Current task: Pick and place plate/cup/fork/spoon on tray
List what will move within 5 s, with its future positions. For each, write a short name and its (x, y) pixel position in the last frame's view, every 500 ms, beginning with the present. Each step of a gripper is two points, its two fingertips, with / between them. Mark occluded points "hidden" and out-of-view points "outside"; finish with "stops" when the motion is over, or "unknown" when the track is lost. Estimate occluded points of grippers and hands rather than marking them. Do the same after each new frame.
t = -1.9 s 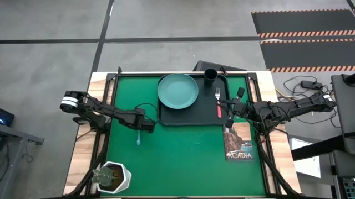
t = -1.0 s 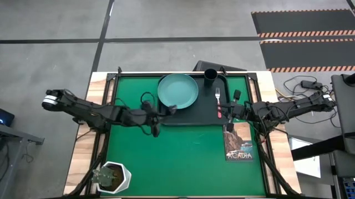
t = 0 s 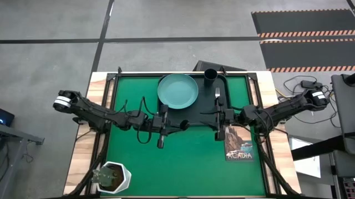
spoon with blue handle: (182, 128) (187, 130) (188, 128) (190, 126) (190, 125) (190, 125) (190, 125) (192, 121) (194, 115) stops
robot's left gripper: (183, 129)/(183, 129) (189, 131)/(189, 131) (190, 131)/(190, 131) (192, 127)/(192, 127) (192, 126)/(192, 126) (191, 125)/(191, 126) (191, 125)/(191, 128) (188, 122)/(188, 125) (185, 121)/(185, 123) (188, 117)/(189, 126) (193, 123)/(193, 127)
robot's right gripper: (202, 119)/(202, 112) (192, 128)/(191, 119) (190, 131)/(189, 122) (189, 130)/(188, 121) (187, 129)/(186, 122) (186, 127)/(186, 124) (186, 128)/(186, 125) (188, 125)/(188, 125) (193, 111)/(193, 111) stops

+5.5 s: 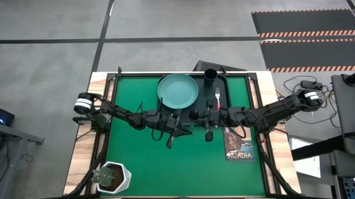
spoon with blue handle: (192, 120) (187, 153) (196, 164) (196, 164) (196, 164) (196, 164) (195, 165) (199, 159) (200, 158) stops
robot's left gripper: (192, 133)/(192, 133) (192, 132)/(192, 132) (180, 140)/(180, 140) (184, 152)/(184, 152) (192, 156)/(191, 158) (191, 157)/(188, 162) (191, 158)/(190, 160) (193, 155)/(193, 155) (194, 153)/(193, 157) (193, 155)/(193, 156) (193, 151)/(193, 151)
robot's right gripper: (191, 118)/(191, 116) (191, 115)/(191, 115) (202, 127)/(202, 127) (210, 153)/(210, 153) (212, 152)/(212, 152) stops

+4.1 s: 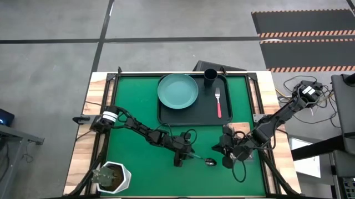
spoon with blue handle: (200, 158) (200, 156) (200, 155) (200, 155) (200, 155) (200, 153) (198, 143) (191, 123) (191, 123) (192, 125) (192, 126)
robot's left gripper: (194, 153)/(193, 157) (193, 155)/(193, 155) (193, 151)/(193, 151) (199, 155)/(199, 155) (200, 153)/(199, 157) (198, 154)/(198, 154) (197, 146)/(197, 146) (184, 121)/(184, 121) (186, 123)/(186, 123) (186, 126)/(186, 126) (187, 126)/(187, 126)
robot's right gripper: (211, 151)/(211, 150) (211, 150)/(211, 150) (213, 151)/(213, 151) (214, 151)/(214, 151) (214, 151)/(214, 151) (214, 151)/(214, 151) (216, 145)/(216, 145) (216, 139)/(216, 139) (203, 130)/(204, 128) (202, 126)/(204, 119) (199, 119)/(202, 113)

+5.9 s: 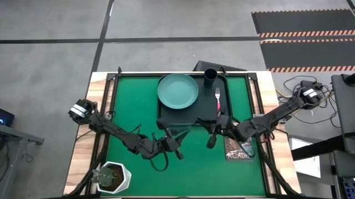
spoon with blue handle: (192, 127) (207, 130) (200, 136) (198, 135) (196, 132) (194, 126) (193, 122) (191, 119) (191, 115) (198, 111) (205, 107)
robot's left gripper: (187, 128)/(188, 129) (189, 152)/(189, 153) (193, 137)/(193, 143) (197, 138)/(197, 144) (197, 137)/(197, 137) (197, 127)/(197, 127) (192, 113)/(192, 113) (192, 113)/(192, 113) (193, 114)/(193, 114) (193, 114)/(194, 115) (188, 112)/(191, 118)
robot's right gripper: (198, 117)/(198, 117) (205, 127)/(205, 126) (197, 132)/(197, 132) (195, 131)/(195, 131) (194, 129)/(194, 127) (196, 123)/(198, 114) (199, 122)/(201, 115) (189, 114)/(192, 110) (189, 109)/(190, 109) (191, 108)/(191, 108) (197, 99)/(197, 99)

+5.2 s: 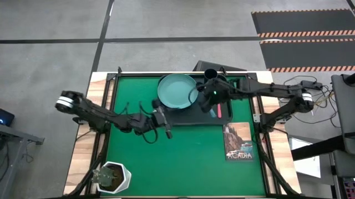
robot's left gripper: (180, 108)/(183, 115) (159, 102)/(162, 109) (150, 102)/(153, 109) stops
robot's right gripper: (203, 98)/(203, 98) (206, 104)/(206, 104) (204, 101)/(204, 101) (204, 103)/(204, 103) (203, 102)/(204, 102) (203, 99)/(206, 100) (200, 108)/(202, 107) (205, 121)/(205, 121) (197, 126)/(197, 126) stops

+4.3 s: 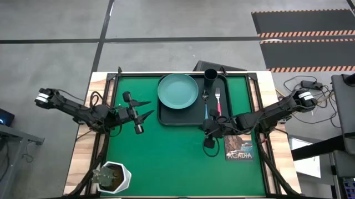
robot's left gripper: (151, 103)/(154, 110) (151, 103)/(154, 110) (153, 105)/(155, 112) (152, 109)/(153, 116) (140, 120)/(140, 120) (135, 120)/(135, 120) (138, 123)/(138, 123) (139, 122)/(139, 122) (140, 123)/(140, 123) (142, 124)/(142, 124) (143, 125)/(143, 126)
robot's right gripper: (197, 128)/(197, 128) (196, 128)/(196, 128) (203, 124)/(203, 124) (211, 119)/(211, 119) (220, 116)/(220, 116) (226, 115)/(226, 115) (229, 117)/(229, 117) (227, 112)/(227, 112) stops

